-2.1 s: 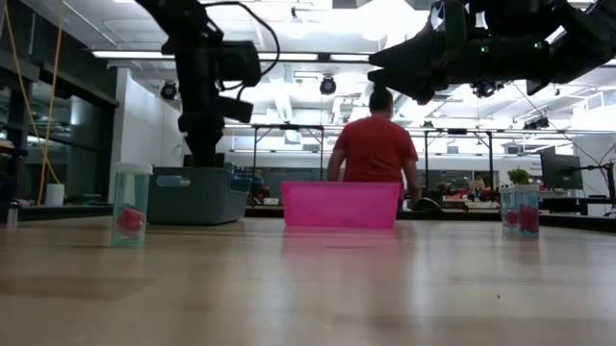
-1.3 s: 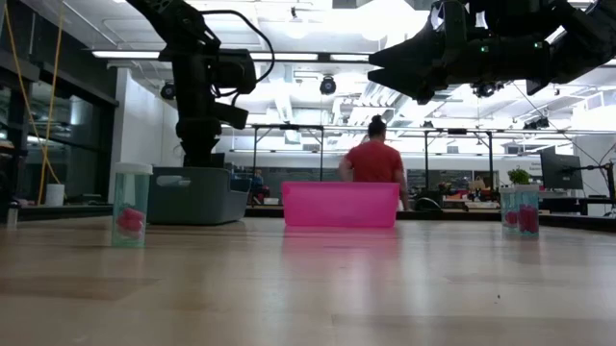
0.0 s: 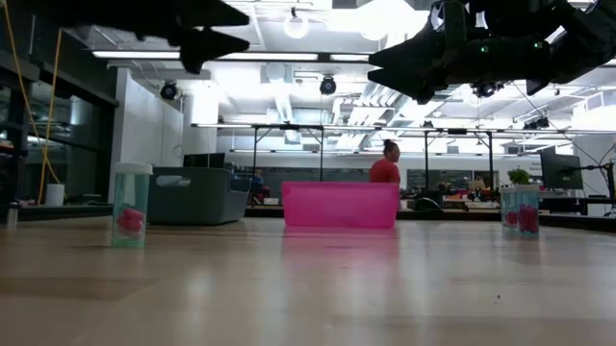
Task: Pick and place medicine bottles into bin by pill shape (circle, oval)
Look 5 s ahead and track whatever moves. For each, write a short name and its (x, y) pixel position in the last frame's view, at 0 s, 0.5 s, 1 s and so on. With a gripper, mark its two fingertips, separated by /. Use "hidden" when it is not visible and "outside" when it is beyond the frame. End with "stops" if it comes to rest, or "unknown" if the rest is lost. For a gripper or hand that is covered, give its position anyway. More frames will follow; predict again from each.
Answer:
clear bottle of red pills: (527, 210) (527, 210) (527, 210) (527, 210) (527, 210) (527, 210) (527, 210) (528, 210) (524, 204) (468, 164) (345, 112)
robot's left gripper: (249, 29)/(249, 5) (240, 37)/(239, 13) (240, 38)/(239, 15) (240, 40)/(239, 17) (240, 39)/(239, 16) (240, 39)/(239, 16) (240, 39)/(239, 16) (240, 39)/(239, 16) (240, 39)/(239, 16) (229, 22)/outside (227, 16)/outside
robot's right gripper: (368, 61)/(367, 77) (368, 62)/(367, 77) (354, 66)/(361, 84) (435, 110)/(453, 114) (504, 171)/(531, 172) (507, 183)/(536, 185) (508, 186)/(537, 187) (513, 189)/(534, 189) (517, 189)/(534, 189) (457, 133)/(466, 135) (340, 82)/(346, 88)

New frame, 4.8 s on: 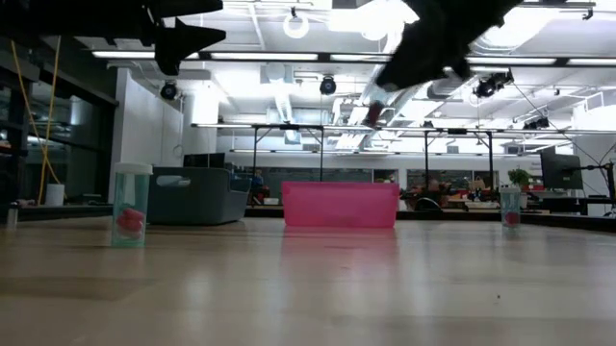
clear bottle of red pills: (376, 107) (282, 122) (204, 148) (214, 164) hidden hidden hidden hidden hidden hidden hidden
robot's left gripper: (227, 17)/outside (227, 16)/outside (226, 18)/outside (226, 19)/outside (226, 19)/outside (226, 27)/(225, 1) (228, 33)/(227, 9) stops
robot's right gripper: (378, 84)/(384, 89) (267, 68)/(272, 75) (211, 127)/(219, 131) (217, 146)/(226, 150) (217, 151)/(230, 156) (290, 140)/(300, 142) (370, 38)/(373, 51) (376, 34)/(379, 47) (376, 43)/(379, 58) (412, 109)/(425, 113) (493, 174)/(511, 173)

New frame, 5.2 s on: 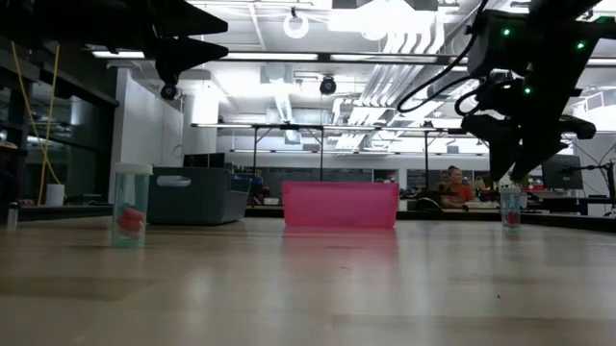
clear bottle of red pills: (510, 208) (511, 209) (511, 209) (511, 209) (504, 204) (454, 165) (379, 100) (366, 79) (350, 88) (282, 129) (227, 164)
robot's right gripper: (496, 180)/(515, 179) (496, 190)/(515, 190) (499, 194)/(518, 194) (501, 194)/(520, 194) (504, 194)/(516, 194) (453, 157)/(462, 158) (380, 66)/(382, 73) (381, 60)/(382, 67) (369, 67)/(371, 74) (284, 113)/(289, 118) (228, 150)/(235, 152)

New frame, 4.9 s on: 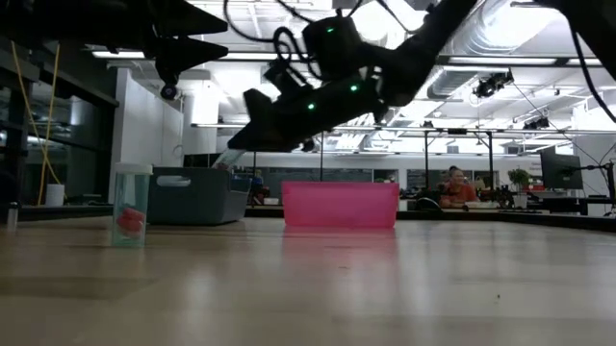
robot's right gripper: (231, 145)/(238, 148) (230, 158)/(238, 160) (229, 157)/(236, 159) (224, 153)/(237, 158) (276, 154)/(287, 154) (341, 65)/(344, 79) (343, 62)/(346, 76) (349, 63)/(349, 79) (364, 50)/(361, 69) stops

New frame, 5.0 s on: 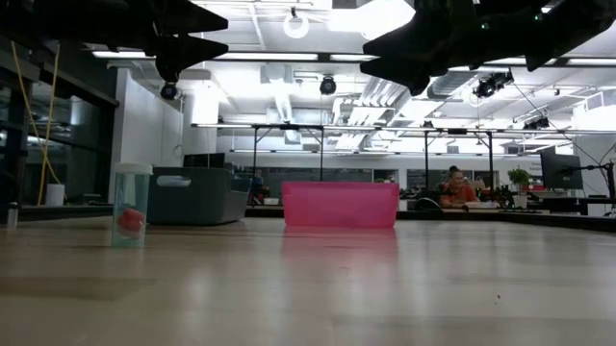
robot's right gripper: (364, 50)/(361, 69) (413, 26)/(402, 58) outside outside outside outside outside outside outside outside outside

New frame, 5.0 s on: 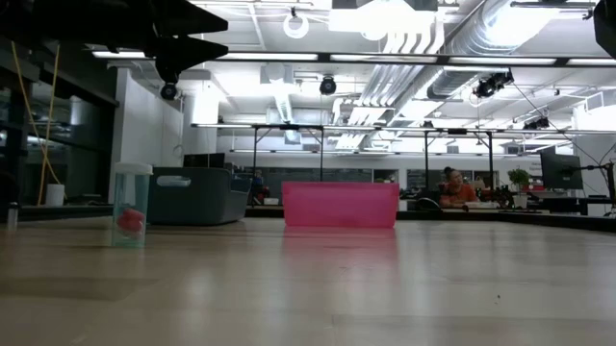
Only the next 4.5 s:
clear bottle of red pills: hidden hidden hidden (434, 168) (394, 131) (328, 69) (329, 77) (320, 81) (293, 97) (237, 141)
clear bottle of dark red pills: hidden hidden hidden (434, 168) (394, 131) (328, 69) (329, 77) (320, 81) (293, 97) (237, 141)
robot's right gripper: outside outside outside (452, 108)/(442, 112) (399, 109)/(395, 116) (348, 54)/(347, 62) (349, 62)/(347, 69) (349, 62)/(347, 69) (310, 89)/(313, 95) (235, 136)/(242, 140)

